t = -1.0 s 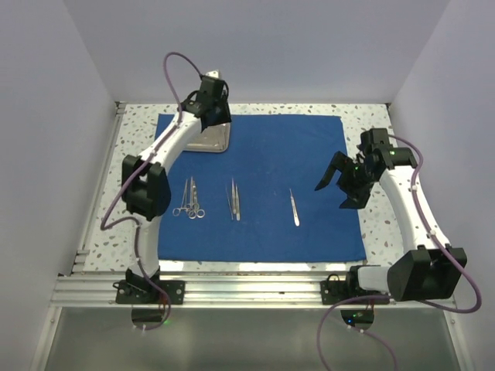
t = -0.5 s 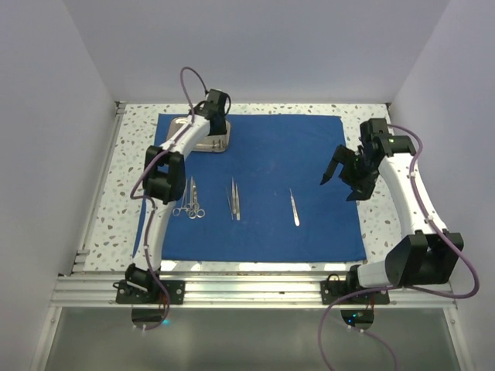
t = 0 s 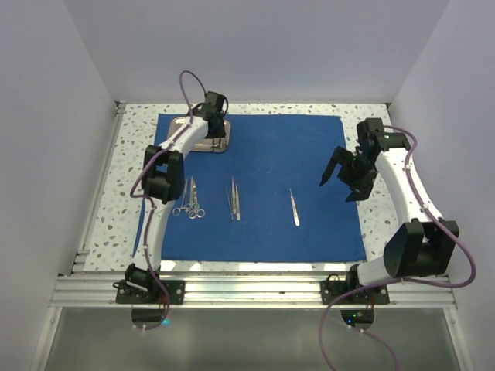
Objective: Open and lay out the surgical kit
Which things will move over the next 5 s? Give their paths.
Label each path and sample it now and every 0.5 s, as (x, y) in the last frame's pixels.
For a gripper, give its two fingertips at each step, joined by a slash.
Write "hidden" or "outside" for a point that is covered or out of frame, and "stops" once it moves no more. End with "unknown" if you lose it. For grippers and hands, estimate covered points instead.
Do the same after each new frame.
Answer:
steel scalpel handle: (206, 146) (206, 146) (206, 146) (206, 146) (207, 146) (212, 145) (215, 142) (261, 153) (284, 195) (289, 209) (289, 209)
robot's left gripper: (214, 137)/(220, 136) (216, 137)/(222, 137) (214, 139)/(218, 139) (213, 147)/(216, 147) (214, 147)/(214, 147) (215, 146)/(215, 146) (216, 146)/(216, 146) (264, 156)/(264, 156) (284, 198)/(284, 198) (282, 191)/(293, 187) (215, 129)/(223, 128)
robot's right gripper: (322, 184)/(346, 200) (323, 184)/(347, 199) (322, 186)/(346, 201) (322, 187)/(345, 202) (322, 187)/(345, 202) (320, 189)/(344, 205) (320, 193)/(343, 208) (321, 195)/(344, 212) (319, 211)/(344, 226) (317, 212)/(341, 227) (317, 197)/(341, 212)

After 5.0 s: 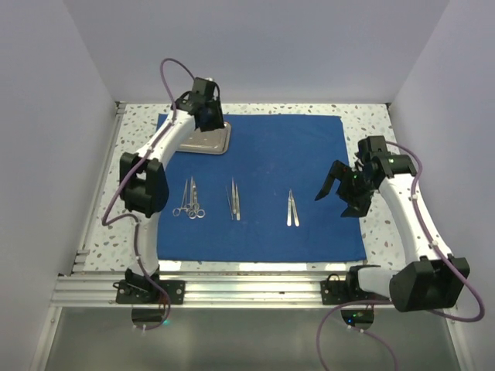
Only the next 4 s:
steel scalpel handle: (206, 148) (206, 148) (206, 148) (206, 148) (214, 136) (234, 143) (292, 205) (292, 216) (292, 216)
robot's left gripper: (216, 129)/(224, 128) (217, 146)/(225, 146) (219, 148)/(223, 148) (220, 150)/(220, 150) (220, 143)/(220, 143) (233, 152)/(233, 152) (291, 213)/(291, 213) (286, 217)/(304, 213) (180, 172)/(205, 167)
robot's right gripper: (317, 198)/(341, 214) (320, 186)/(344, 201) (322, 186)/(346, 201) (322, 190)/(345, 205) (322, 190)/(345, 206) (321, 189)/(344, 207) (325, 189)/(348, 208) (329, 194)/(352, 212) (345, 175)/(367, 193)

